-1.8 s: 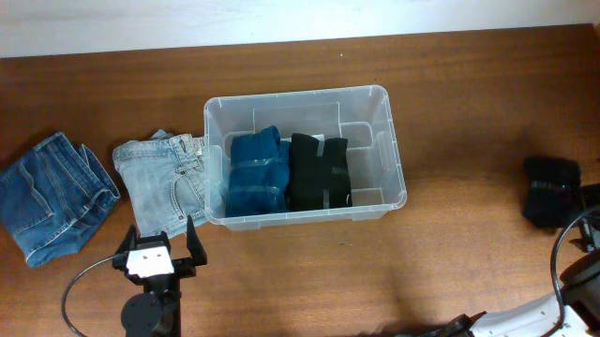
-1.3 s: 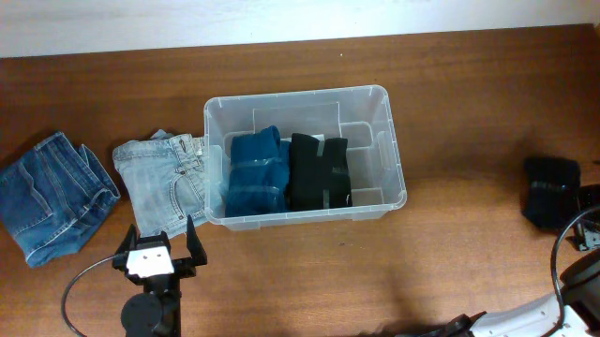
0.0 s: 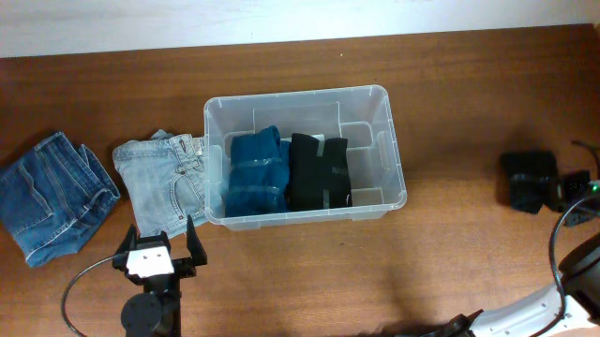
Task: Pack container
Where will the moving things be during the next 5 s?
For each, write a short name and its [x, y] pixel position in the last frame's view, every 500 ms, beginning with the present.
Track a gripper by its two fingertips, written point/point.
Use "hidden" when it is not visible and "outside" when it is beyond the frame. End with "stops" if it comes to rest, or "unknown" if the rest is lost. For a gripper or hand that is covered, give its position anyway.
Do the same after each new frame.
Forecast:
dark grey taped clothing bundle: [529, 181] [457, 125] [364, 140] [352, 168] [352, 173] stops
robot's right gripper: [547, 198]/[547, 198] [477, 110]/[477, 110] [380, 136]/[380, 136] [381, 155]/[381, 155] [372, 162]/[372, 162] [367, 165]/[367, 165] [363, 181]/[362, 143] [342, 139]/[362, 100] [336, 140]/[339, 137] [349, 142]/[350, 142] [347, 170]/[347, 170]

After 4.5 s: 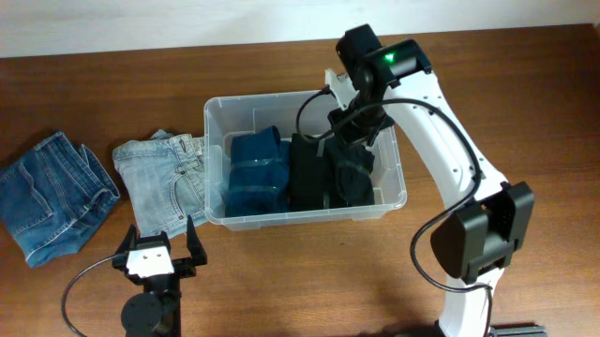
robot's left gripper: [135, 224]/[188, 217] [135, 224]/[188, 217] [135, 224]/[188, 217] [135, 224]/[188, 217] [135, 224]/[188, 217] [135, 224]/[188, 217] [131, 221]/[185, 213] [113, 206]/[177, 203] [114, 147]/[178, 150] [175, 174]/[177, 174] [193, 178]/[193, 178]
robot's right gripper: [349, 142]/[350, 142] [347, 170]/[347, 170] [337, 161]/[357, 154] [420, 129]/[467, 131] [505, 138]/[553, 157] stops

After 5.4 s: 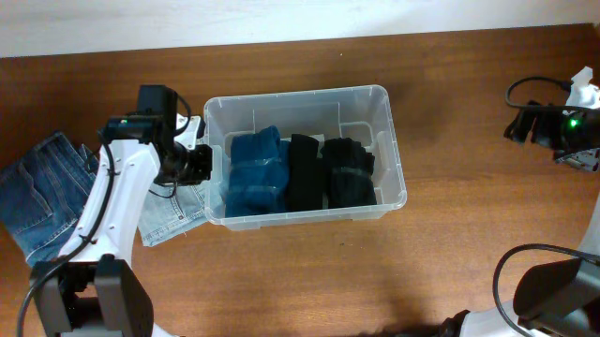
light blue folded jeans: [166, 185] [166, 185] [166, 185] [166, 185] [166, 185] [166, 185] [166, 185] [167, 184] [167, 183] [163, 181] [147, 171]
robot's left gripper: [205, 175]/[205, 175] [209, 174]/[209, 174] [123, 194]/[147, 179] [113, 194]/[153, 169] [130, 208]/[167, 185] [135, 210]/[171, 188] [137, 211]/[172, 188] [148, 207]/[169, 193] [157, 201]/[163, 196] [150, 191]/[157, 187] [139, 179]/[147, 174]

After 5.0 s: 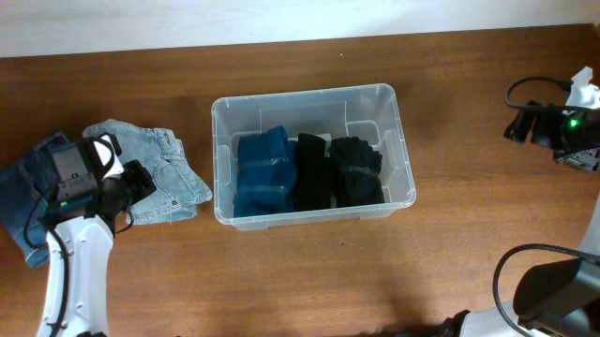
light blue folded jeans: [147, 171] [118, 142] [171, 108] [281, 108] [349, 117] [362, 127] [362, 138] [355, 149] [345, 158] stops
robot's left gripper: [139, 179]/[147, 174] [115, 149]/[123, 144] [152, 121]/[159, 118] [273, 108]/[280, 107] [349, 118]/[357, 116] [355, 125]/[362, 123] [354, 132]/[362, 131] [335, 158]/[359, 155] [299, 171]/[340, 167] [280, 141]/[326, 141] [330, 152]/[332, 152]

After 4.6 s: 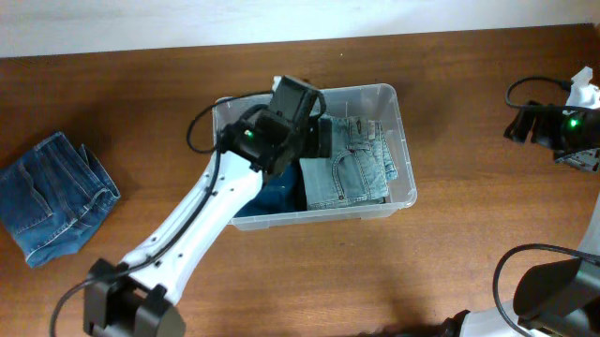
robot's left gripper: [286, 131]/[326, 132] [330, 161]/[333, 162] [335, 172]/[335, 172] [364, 168]/[364, 168] [367, 184]/[367, 184] [368, 176]/[368, 176] [234, 124]/[234, 124] [78, 139]/[78, 139] [3, 166]/[3, 166] [15, 194]/[15, 194] [41, 203]/[41, 203]

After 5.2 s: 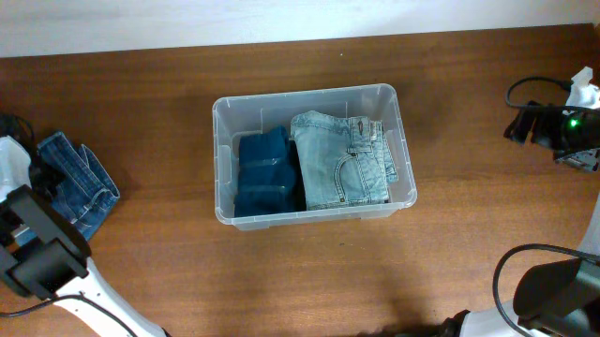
dark blue folded jeans: [54, 198] [79, 183] [104, 167] [112, 162] [112, 162] [112, 162] [112, 167] [113, 173] stops
robot's left gripper: [45, 204]/[45, 204] [63, 191]/[63, 191] [100, 170]/[100, 170] [104, 167]/[104, 167] [109, 155]/[109, 155] [130, 147]/[130, 147] [136, 168]/[136, 168] [139, 176]/[139, 176] [94, 166]/[101, 161] [45, 203]/[83, 168] [47, 213]/[83, 179]

